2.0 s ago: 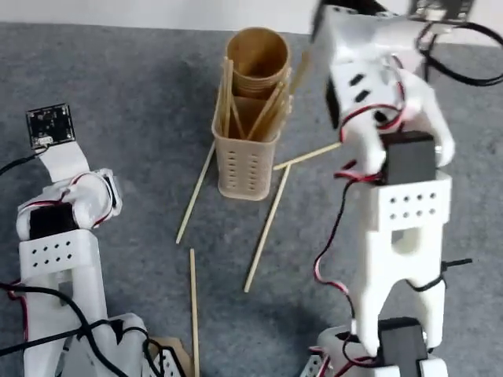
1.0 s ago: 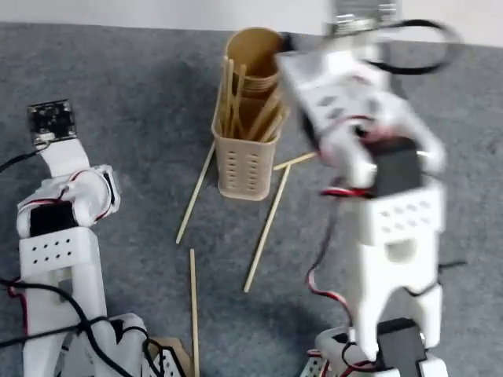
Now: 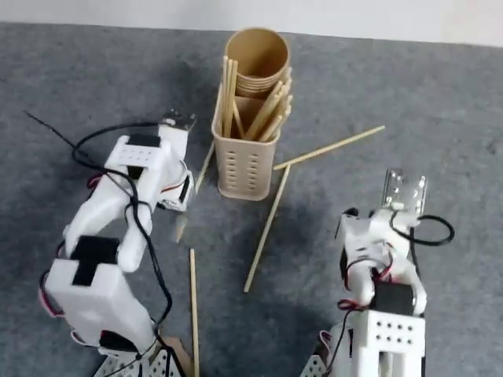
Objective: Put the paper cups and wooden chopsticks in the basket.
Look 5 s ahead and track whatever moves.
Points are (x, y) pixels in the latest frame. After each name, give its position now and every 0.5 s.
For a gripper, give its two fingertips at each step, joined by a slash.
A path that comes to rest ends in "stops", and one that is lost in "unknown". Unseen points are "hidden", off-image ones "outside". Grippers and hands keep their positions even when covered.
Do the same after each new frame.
wooden chopstick: (196, 190) (188, 185) (147, 69) (252, 64) (259, 100) (258, 109) stops
wooden chopstick: (267, 228) (267, 228) (267, 228) (267, 228) (267, 228) (267, 228) (267, 228) (270, 228) (273, 229) (278, 146) (283, 64)
left gripper: (178, 193)/(198, 196) (183, 187)/(190, 188) (141, 80)/(149, 81) (243, 79)/(252, 80) (236, 85)/(259, 90) (135, 134)/(163, 138) (136, 197)/(160, 200) (141, 210)/(164, 214) stops
right gripper: (351, 210)/(375, 212) (354, 207)/(376, 210) (343, 212)/(363, 213) (343, 212)/(362, 213) (339, 214)/(359, 215) (349, 209)/(370, 211) (288, 223)/(310, 222) (271, 230)/(287, 229) (269, 234)/(277, 235) (272, 151)/(282, 150) (274, 68)/(286, 66)

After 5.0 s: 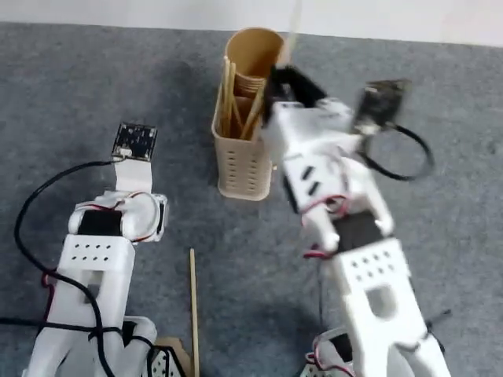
wooden chopstick: (283, 64) (244, 61) (247, 57) (246, 86) (245, 110) stops
wooden chopstick: (329, 148) (329, 148) (329, 148) (329, 148) (329, 148) (329, 148) (329, 148) (328, 149) (326, 152) (323, 154) (339, 90)
right gripper: (274, 68)/(286, 66) (238, 60)/(249, 58) (241, 48)/(252, 46) (289, 31)/(313, 28) (328, 26)/(361, 24) (332, 67)/(358, 72) (336, 109)/(354, 120) (338, 135)/(351, 149) (337, 138)/(347, 148) (337, 140)/(344, 148) (357, 59)/(365, 63)

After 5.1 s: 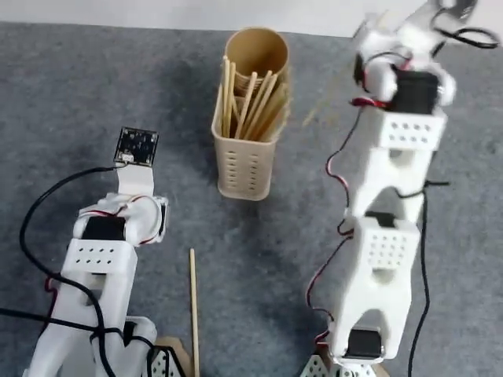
wooden chopstick: (245, 110) (245, 110) (245, 110) (244, 110) (244, 110) (244, 109) (244, 109) (245, 107) (249, 101) stops
wooden chopstick: (345, 68) (292, 72) (266, 67) (261, 103) (260, 105) (259, 107) (259, 109) (258, 108) (257, 102) stops
wooden chopstick: (194, 316) (194, 316) (194, 316) (194, 316) (192, 316) (191, 316) (190, 316) (188, 302) (178, 225) (181, 143) (208, 125)
left gripper: (141, 217)/(164, 220) (141, 217)/(164, 220) (141, 217)/(164, 220) (140, 217)/(163, 220) (156, 235)/(175, 239) (172, 254)/(188, 258) (185, 269)/(197, 273) (188, 258)/(195, 260) (185, 185)/(195, 187) (172, 87)/(190, 85) (173, 77)/(198, 75)
right gripper: (364, 31)/(373, 35) (311, 11)/(321, 13) (272, 9)/(282, 9) (272, 41)/(296, 36) (284, 90)/(310, 86) (297, 138)/(325, 136) (307, 178)/(337, 176) (310, 181)/(340, 179) (310, 187)/(340, 186) (310, 192)/(339, 190) (308, 203)/(336, 201)

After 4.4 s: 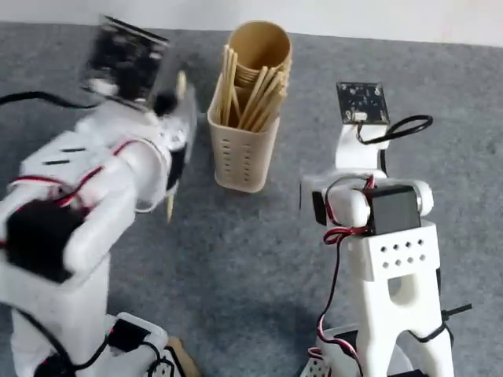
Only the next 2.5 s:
wooden chopstick: (175, 147) (203, 129) (230, 111) (247, 101) stops
left gripper: (172, 89)/(189, 87) (173, 79)/(196, 77) (174, 69)/(204, 67) (174, 100)/(203, 99) (174, 192)/(187, 194) (173, 239)/(180, 243)
right gripper: (310, 189)/(340, 188) (308, 201)/(337, 199) (306, 213)/(334, 209) (306, 223)/(330, 220) (310, 231)/(323, 229) (312, 254)/(321, 252)

